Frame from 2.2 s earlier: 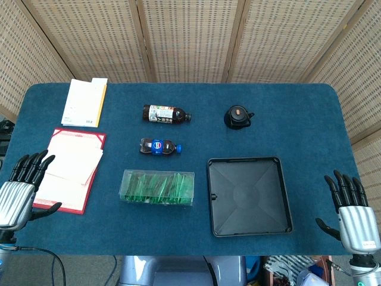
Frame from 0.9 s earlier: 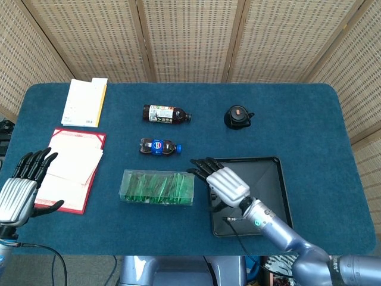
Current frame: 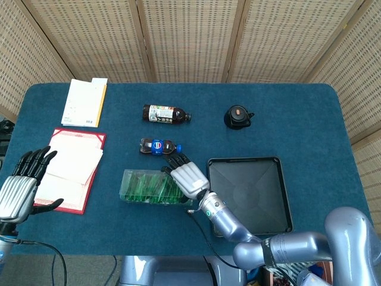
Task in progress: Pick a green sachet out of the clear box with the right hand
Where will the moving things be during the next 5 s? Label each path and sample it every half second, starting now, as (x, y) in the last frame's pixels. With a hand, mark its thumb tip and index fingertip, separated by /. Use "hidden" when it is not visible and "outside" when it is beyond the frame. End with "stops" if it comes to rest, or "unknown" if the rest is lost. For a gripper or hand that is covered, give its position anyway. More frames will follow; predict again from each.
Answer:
clear plastic box lid: (157, 184) (154, 175) (152, 166) (153, 155) stops
left robot hand: (63, 200)/(57, 151) (61, 198)/(54, 150) (59, 196)/(50, 147) (58, 192)/(49, 144) (61, 193)/(54, 145) (65, 196)/(60, 148) stops
right robot hand: (180, 200)/(161, 170) (175, 183)/(163, 164) (167, 170)/(157, 145) (164, 159)/(152, 124) (158, 157)/(146, 130) (147, 161)/(139, 141) (150, 172)/(140, 154) (150, 173)/(141, 155) (150, 181)/(140, 164) stops

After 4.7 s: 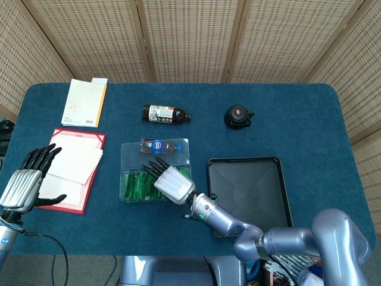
right robot hand: (152, 182)/(142, 166) (154, 181)/(143, 165) (154, 182)/(143, 169) (152, 182)/(141, 170) (152, 182)/(141, 168) (151, 182)/(141, 168) (151, 182)/(141, 169) (151, 182)/(141, 168) (152, 181)/(142, 167) (154, 177)/(144, 161) (163, 169)/(151, 148)

